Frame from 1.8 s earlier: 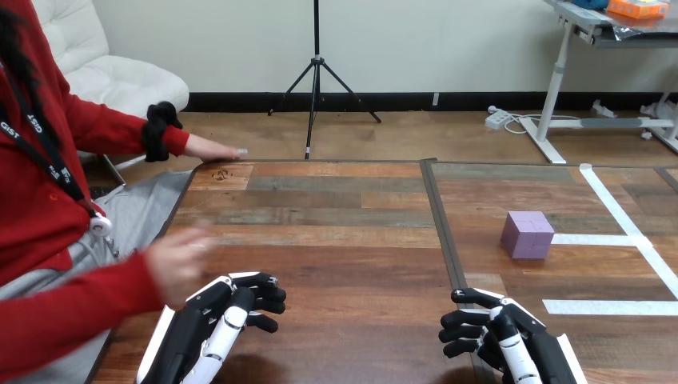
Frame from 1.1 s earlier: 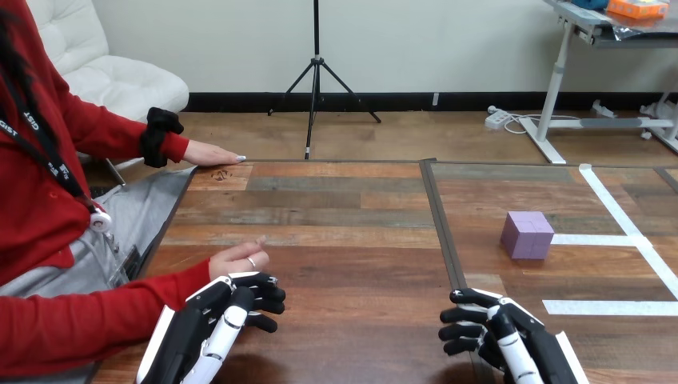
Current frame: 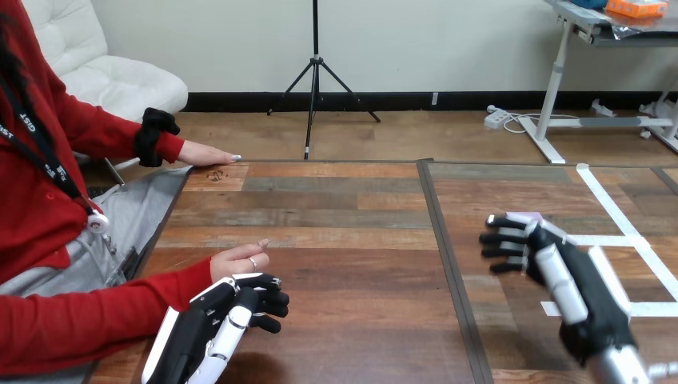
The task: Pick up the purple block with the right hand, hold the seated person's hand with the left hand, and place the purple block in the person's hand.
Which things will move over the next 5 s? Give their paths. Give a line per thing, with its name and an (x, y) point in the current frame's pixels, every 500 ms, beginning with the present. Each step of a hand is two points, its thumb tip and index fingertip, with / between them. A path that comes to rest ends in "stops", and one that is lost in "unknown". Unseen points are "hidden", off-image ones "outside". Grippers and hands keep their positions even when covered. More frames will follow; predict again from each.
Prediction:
left robot hand: (251, 293)/(281, 282) (252, 292)/(282, 282) (252, 292)/(282, 283) (251, 293)/(283, 285) (252, 294)/(285, 286) (255, 295)/(288, 288) (258, 296)/(291, 290) (261, 296)/(293, 291) stops
right robot hand: (532, 228)/(486, 222) (529, 191)/(492, 186) (517, 171)/(503, 166) (507, 172)/(513, 166) (494, 179)/(511, 172) (489, 182)/(514, 177) (485, 195)/(520, 174) (482, 218)/(523, 174) (481, 249)/(517, 188) (485, 269)/(510, 208) (492, 273)/(507, 216)
human hand on the left: (239, 157)/(231, 162) (242, 157)/(231, 162) (239, 158)/(230, 163) (238, 158)/(229, 163) (237, 159)/(228, 163) (237, 159)/(227, 164) (235, 159)/(225, 164) (233, 159)/(224, 164) (233, 159)/(224, 164) (230, 159)/(224, 165) (224, 158)/(224, 167)
human hand on the right: (268, 241)/(267, 256) (272, 241)/(270, 256) (275, 243)/(274, 258) (286, 246)/(283, 261) (294, 245)/(292, 260) (298, 248)/(295, 262) (297, 249)/(294, 263) (298, 250)/(296, 265) (307, 254)/(304, 269) (316, 258)/(311, 275) (315, 261)/(310, 277)

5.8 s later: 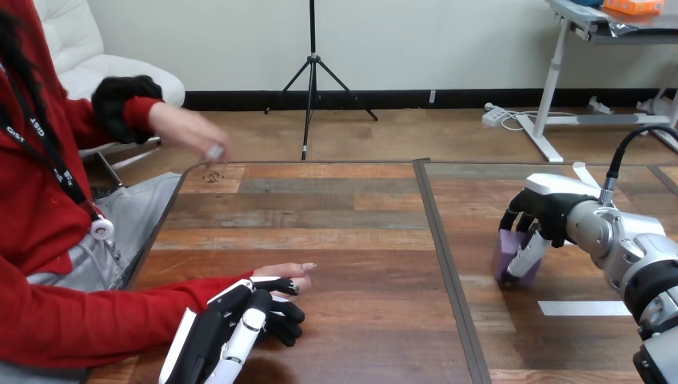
purple block: (517, 257) (515, 263) (515, 263) (516, 263) (514, 262) (509, 261) (507, 263) (514, 259) (526, 236) (537, 216) (536, 216)
left robot hand: (263, 294)/(298, 290) (262, 291)/(298, 287) (264, 290)/(299, 287) (265, 289)/(302, 287) (268, 290)/(303, 287) (280, 296)/(303, 287) (283, 304)/(279, 268) (279, 313)/(259, 241) (266, 308)/(245, 215) (258, 308)/(242, 208) (257, 317)/(249, 221)
right robot hand: (504, 279)/(501, 228) (502, 272)/(503, 232) (502, 272)/(503, 232) (503, 273)/(504, 232) (502, 273)/(502, 231) (497, 274)/(498, 230) (496, 275)/(498, 231) (504, 271)/(506, 227) (517, 250)/(519, 205) (528, 229)/(530, 185) (527, 229)/(530, 186)
human hand on the left: (213, 157)/(224, 170) (106, 233)/(124, 249) (54, 283)/(70, 295) (49, 289)/(64, 302) outside outside outside outside outside outside outside
human hand on the right: (315, 265)/(308, 281) (316, 265)/(310, 281) (316, 265)/(310, 281) (314, 264)/(309, 279) (313, 265)/(308, 280) (312, 264)/(307, 279) (310, 265)/(304, 281) (296, 269)/(290, 284) (276, 268)/(271, 284) stops

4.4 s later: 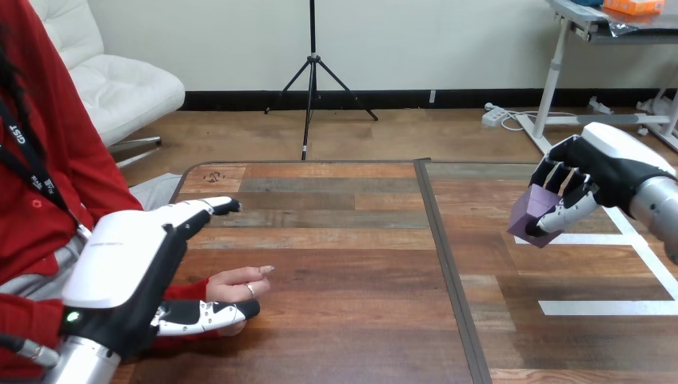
left robot hand: (257, 306)/(239, 206) (258, 316)/(249, 219) (250, 326)/(249, 233) (235, 342)/(240, 252) (222, 350)/(231, 265) (213, 347)/(225, 263) (209, 343)/(220, 261) (206, 337)/(218, 262) (203, 335)/(212, 261) (201, 332)/(207, 259) (202, 330)/(208, 257)
human hand on the right: (272, 268)/(268, 283) (274, 269)/(270, 284) (277, 271)/(271, 286) (278, 272)/(271, 287) (279, 273)/(273, 287) (282, 273)/(276, 288) (285, 275)/(278, 290) (296, 282)/(286, 298) (303, 287)/(291, 302) (309, 293)/(296, 305) (312, 292)/(299, 304)

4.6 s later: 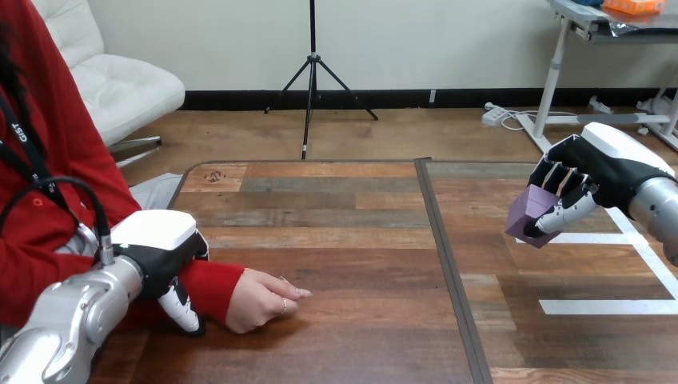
purple block: (534, 216) (534, 216) (535, 216) (535, 214) (534, 212) (534, 210) (533, 210) (532, 207) (530, 203) (525, 197) (516, 192)
left robot hand: (200, 332)/(206, 259) (203, 329)/(209, 256) (206, 326)/(213, 254) (212, 322)/(216, 252) (220, 318)/(220, 252) (228, 312)/(223, 249) (234, 296)/(223, 236) (240, 284)/(226, 224) (247, 272)/(230, 213) (255, 263)/(235, 203) (264, 260)/(242, 200)
right robot hand: (525, 229)/(529, 186) (526, 229)/(529, 185) (526, 228)/(529, 185) (526, 227)/(529, 183) (525, 225)/(530, 181) (524, 223)/(531, 179) (524, 223)/(531, 178) (523, 220)/(531, 175) (521, 216)/(531, 171) (515, 210)/(527, 165) (506, 206)/(519, 160)
human hand on the right: (310, 294)/(297, 306) (312, 292)/(299, 304) (314, 289)/(302, 302) (315, 284)/(304, 297) (315, 277)/(305, 290) (316, 266)/(307, 280) (317, 243)/(313, 259) (321, 226)/(329, 247) (327, 210)/(349, 238) (333, 197)/(364, 229) (340, 190)/(372, 225)

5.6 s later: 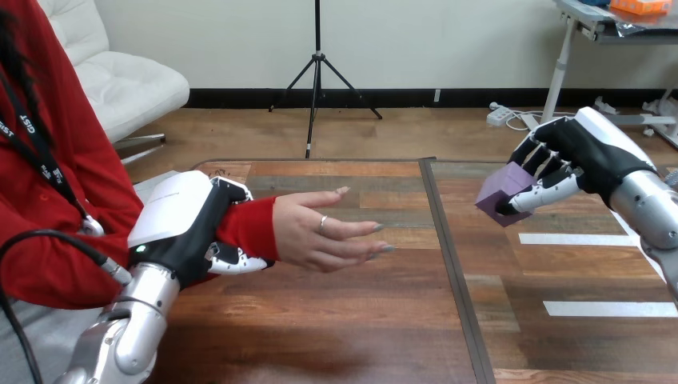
purple block: (507, 194) (486, 191) (465, 186) (440, 180) (419, 176) (410, 176) (402, 176) (402, 181) (402, 181) (400, 170) (402, 153)
left robot hand: (272, 263)/(251, 202) (290, 254)/(268, 192) (307, 245)/(285, 184) (323, 238)/(300, 178) (335, 232)/(312, 172) (338, 231)/(315, 172) (341, 230)/(318, 172) (341, 231)/(319, 173) (342, 231)/(320, 173) (348, 230)/(324, 166) (359, 219)/(328, 153)
right robot hand: (497, 208)/(511, 162) (476, 205)/(488, 158) (455, 202)/(465, 153) (433, 197)/(440, 147) (415, 193)/(417, 144) (406, 194)/(407, 143) (397, 194)/(397, 141) (399, 199)/(399, 146) (398, 199)/(397, 146) (396, 189)/(397, 134) (397, 174)/(400, 117)
human hand on the right: (349, 189)/(381, 227) (363, 176)/(400, 214) (377, 163)/(418, 203) (391, 150)/(435, 197) (399, 137)/(447, 193) (405, 137)/(451, 201) (410, 138)/(454, 208) (413, 144)/(453, 214) (413, 143)/(449, 215) (407, 130)/(444, 203) (405, 110)/(442, 178)

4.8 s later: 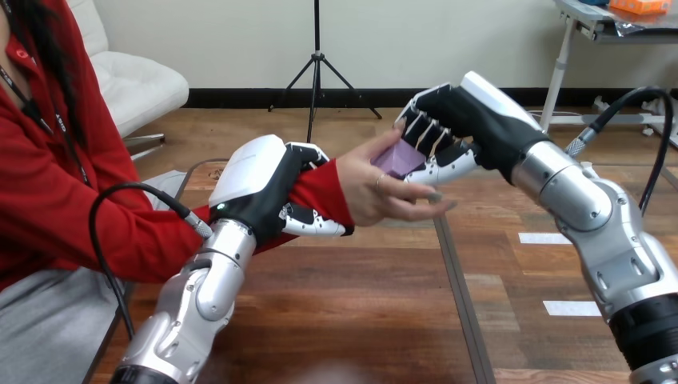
purple block: (398, 163) (407, 138) (415, 121) (419, 135) (414, 156) (404, 177) (376, 212) (322, 230) (282, 228) (242, 226) (211, 224)
left robot hand: (352, 229)/(326, 162) (370, 203)/(331, 139) (387, 176)/(340, 116) (402, 146)/(367, 96) (398, 146)/(371, 100) (372, 185)/(346, 142) (352, 207)/(327, 168) (342, 224)/(322, 189) (320, 252)/(313, 224) (297, 280)/(304, 258) (280, 302)/(297, 285)
right robot hand: (395, 184)/(397, 126) (399, 159)/(403, 103) (403, 141)/(409, 88) (407, 152)/(417, 105) (403, 156)/(416, 128) (404, 150)/(412, 143) (413, 140)/(405, 148) (422, 149)/(412, 154) (458, 184)/(434, 179) (495, 219)/(456, 203) (524, 247)/(474, 223)
human hand on the right: (404, 122)/(441, 196) (407, 92)/(443, 151) (411, 71)/(447, 120) (417, 88)/(458, 149) (418, 111)/(465, 172) (413, 135)/(462, 191) (391, 175)/(434, 229) (341, 204)/(363, 247) (300, 203)/(321, 237) (259, 202)/(279, 226) (226, 202)/(245, 217)

